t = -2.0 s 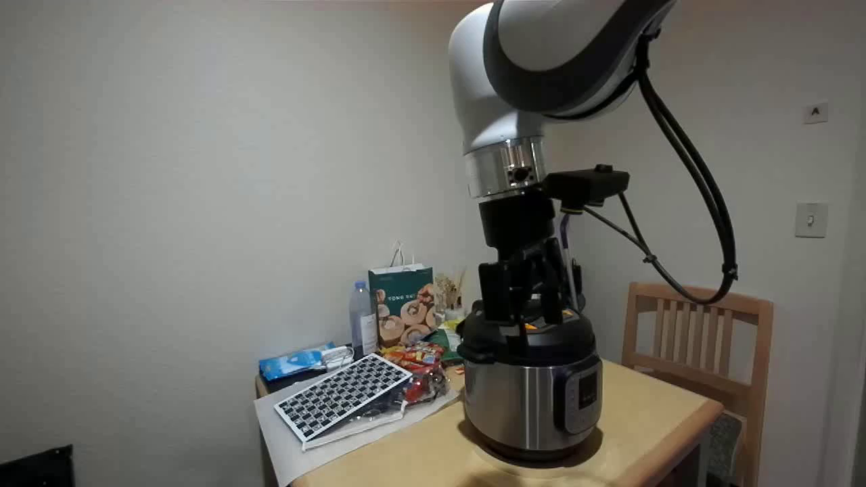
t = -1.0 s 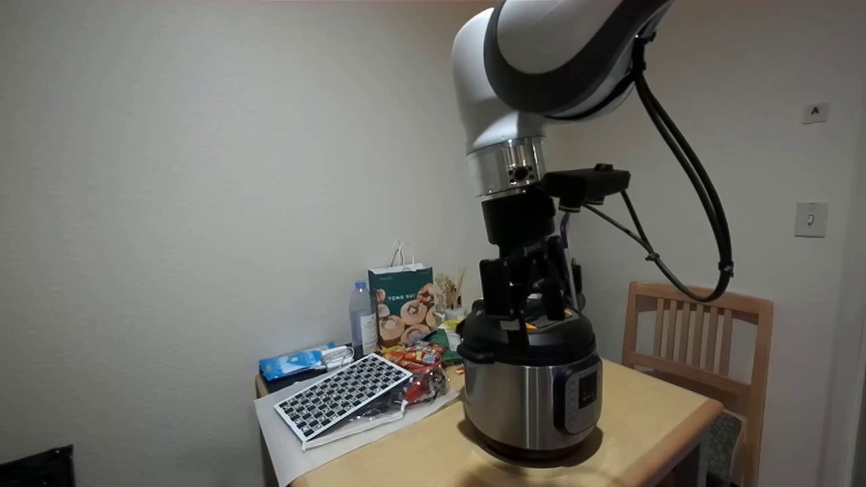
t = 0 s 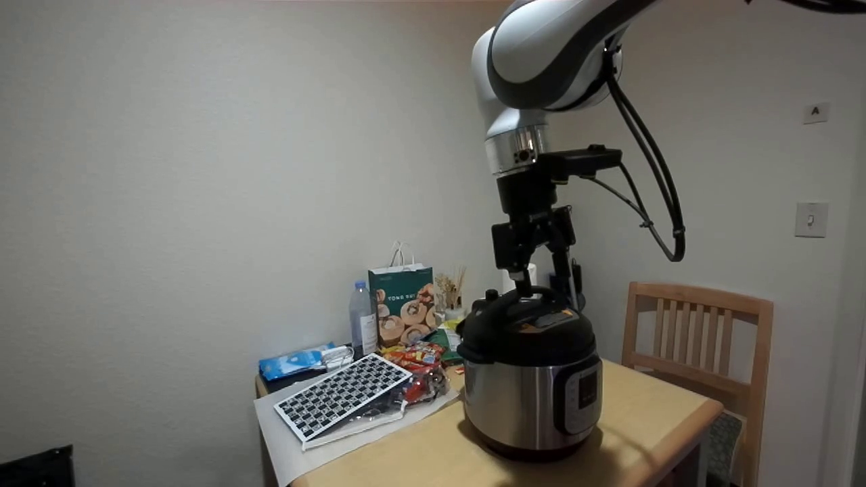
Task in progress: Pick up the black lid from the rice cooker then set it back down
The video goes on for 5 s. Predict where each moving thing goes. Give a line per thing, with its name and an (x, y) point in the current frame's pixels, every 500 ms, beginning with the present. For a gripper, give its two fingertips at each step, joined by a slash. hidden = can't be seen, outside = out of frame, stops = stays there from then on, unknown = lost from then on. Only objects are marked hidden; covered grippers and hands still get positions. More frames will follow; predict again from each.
gripper: (563, 278)/(527, 296) (565, 269)/(528, 283) (557, 270)/(520, 282) (556, 274)/(514, 284) (559, 280)/(512, 285) (560, 280)/(511, 285) (560, 289)/(514, 291) (555, 283)/(513, 282) (554, 285)/(513, 283) (549, 295)/(514, 293) (549, 299)/(513, 296)

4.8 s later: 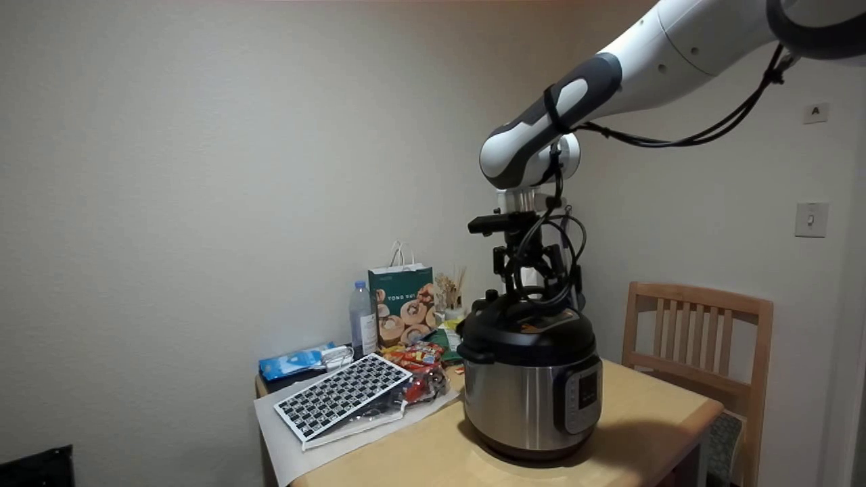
gripper: (549, 297)/(513, 294) (547, 303)/(519, 300) (535, 302)/(521, 300) (537, 301)/(521, 301) (537, 301)/(520, 301) (537, 301)/(521, 301) (539, 300)/(523, 302) (539, 305)/(535, 306) stops

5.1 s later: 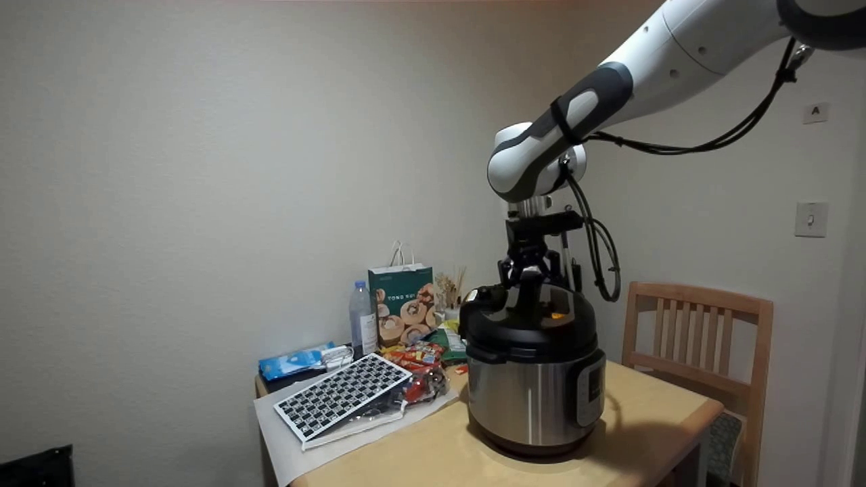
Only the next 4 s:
black cooker lid: (528, 314) (538, 292) (536, 314) (522, 319) stops
gripper: (535, 298)/(532, 299) (535, 273)/(532, 273) (535, 291)/(532, 291) (522, 300)/(519, 300) (523, 294)/(521, 295) (533, 286)/(530, 287) (531, 299)/(529, 300) (530, 301)/(526, 302) (540, 286)/(517, 290)

